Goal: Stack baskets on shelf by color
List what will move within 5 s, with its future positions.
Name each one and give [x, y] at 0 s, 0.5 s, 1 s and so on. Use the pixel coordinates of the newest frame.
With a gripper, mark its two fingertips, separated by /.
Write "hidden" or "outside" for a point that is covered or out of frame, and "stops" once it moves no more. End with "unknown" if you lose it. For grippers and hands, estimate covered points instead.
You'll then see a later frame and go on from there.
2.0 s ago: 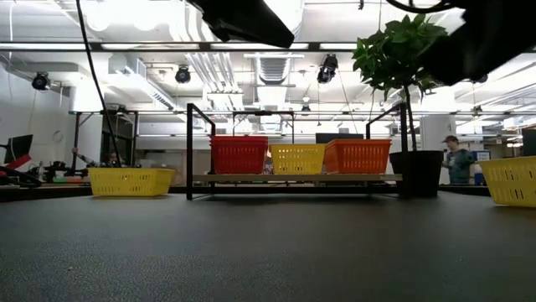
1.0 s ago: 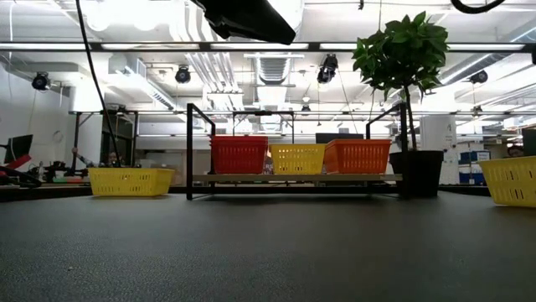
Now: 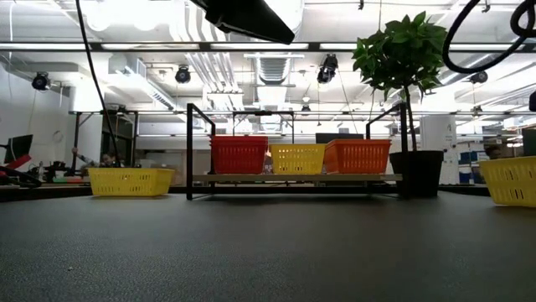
yellow plastic basket: [518, 181] [479, 132] [440, 82] [399, 62] [354, 88] [309, 113] [297, 127] [295, 137] [295, 146] [296, 154] [296, 155]
left gripper: [293, 37]/[288, 44] [276, 26]/[271, 32] [259, 15]/[255, 21] [243, 10]/[239, 16] [230, 14]/[226, 20] [217, 18]/[213, 24] [214, 21]/[210, 26] [214, 23]/[210, 28] [214, 23]/[210, 29] [214, 26]/[210, 31] [213, 28]/[209, 34]
right gripper: outside outside outside [409, 31]/[405, 24] [356, 66]/[356, 60] [304, 100]/[306, 96] [290, 117]/[293, 112] [286, 129]/[289, 124] [287, 128]/[289, 124] [290, 127]/[292, 123] [303, 110]/[306, 107]

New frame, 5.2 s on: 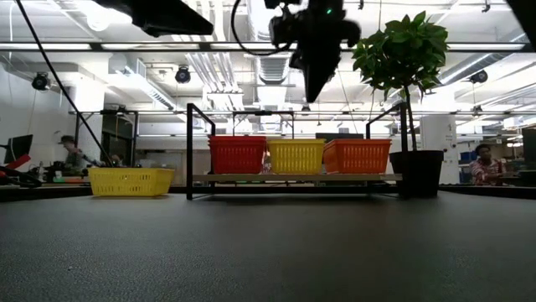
orange plastic basket: hidden hidden hidden hidden hidden hidden hidden hidden hidden [111, 60] [168, 56]
left gripper: [213, 29]/[209, 34] [227, 40]/[219, 49] [143, 76]/[143, 78] [75, 104]/[81, 102] outside outside outside outside outside [130, 15]/[134, 8] [178, 11]/[180, 5]
right gripper: [309, 102]/[312, 100] [309, 73]/[310, 36] [336, 64]/[339, 29] [357, 59]/[363, 25] [359, 69]/[364, 32] [359, 72]/[364, 34] [359, 72]/[364, 34] [359, 72]/[364, 35] [360, 66]/[365, 38] [359, 26]/[369, 47] [358, 14]/[359, 32]

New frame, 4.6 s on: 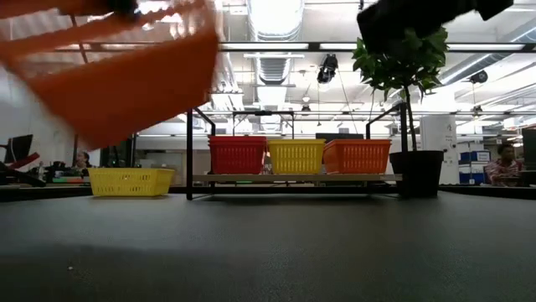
orange plastic basket: [111, 60] [182, 55] [253, 50] [268, 48] [265, 43] [283, 69] [301, 70] [318, 77] [336, 104] [349, 123] [354, 129]
left gripper: [130, 15]/[134, 8] [190, 9]/[191, 5] [249, 4]/[248, 1] [261, 5]/[259, 1] [262, 8]/[236, 8] outside outside outside outside outside outside
right gripper: [358, 18]/[369, 49] [357, 12]/[357, 28] [356, 6]/[344, 8] [359, 11]/[343, 8] [339, 8]/[332, 12] [324, 45]/[314, 31] [317, 55]/[311, 39] [320, 68]/[319, 55] [333, 98]/[335, 88] [344, 117]/[347, 109] [349, 124]/[352, 116]

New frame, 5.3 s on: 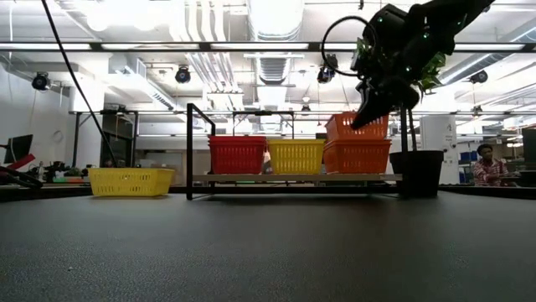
orange plastic basket: [357, 133] [357, 141] [356, 149] stops
yellow plastic basket: [131, 181] [131, 181] [131, 181] [131, 181] [131, 181] [131, 181] [131, 181] [131, 181] [124, 174] [135, 160] [166, 145]
left gripper: outside outside outside outside [191, 94]/[192, 91] [152, 145]/[159, 140] [142, 162]/[148, 155] [137, 176]/[141, 169] [132, 171]/[135, 165] [143, 145]/[147, 140] [170, 113]/[176, 109]
right gripper: [352, 128]/[355, 121] [353, 132]/[354, 125] [350, 126]/[349, 122] [349, 102]/[351, 97] [358, 65]/[359, 52] [372, 61]/[365, 40] [389, 74]/[373, 49] [396, 79]/[376, 53] [388, 73]/[382, 43] [356, 65]/[369, 45] [306, 59]/[336, 65]

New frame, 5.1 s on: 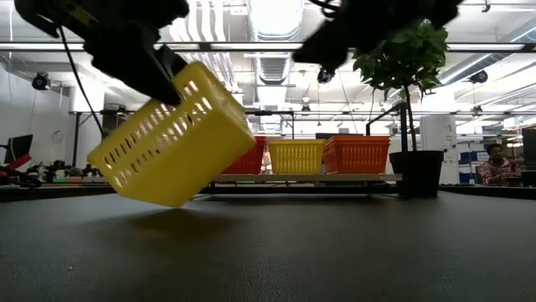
yellow plastic basket: [174, 141] [188, 145] [194, 143] [206, 144] [239, 145] [274, 98] [289, 97] [292, 123] [293, 138] [295, 152] [295, 152]
left gripper: [178, 105]/[183, 101] [186, 117]/[191, 112] [186, 117]/[192, 111] [190, 111]/[194, 98] [206, 72]/[195, 34] [209, 20]/[182, 10] outside outside outside outside [177, 27]/[158, 28]
right gripper: [293, 57]/[327, 70] [235, 65]/[263, 79] [229, 91]/[236, 81] [236, 112]/[220, 80] [260, 122]/[236, 82] [275, 83]/[268, 59] [279, 89]/[283, 82] [281, 115]/[285, 110] [282, 128]/[285, 124] [280, 120]/[283, 117] [271, 86]/[274, 83]

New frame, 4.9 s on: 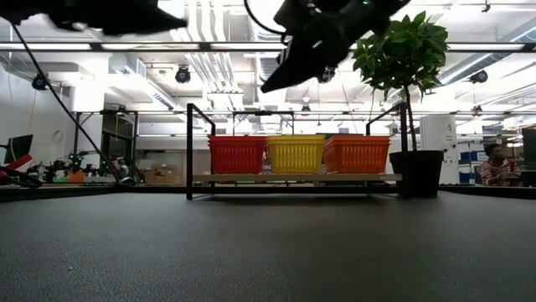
left gripper: [187, 23]/[166, 27] [139, 41]/[128, 30] [128, 55]/[112, 52] [125, 54]/[104, 65] [127, 59]/[105, 69] [129, 65]/[108, 73] [130, 70]/[111, 78] [132, 77]/[117, 82] [133, 83]/[125, 85] [133, 87]/[128, 87] [133, 87]/[128, 88]
right gripper: [262, 91]/[265, 86] [306, 66]/[311, 70] [352, 70]/[357, 73] [382, 69]/[387, 73] [399, 74]/[404, 78] [405, 76]/[410, 80] [412, 78]/[416, 81] stops

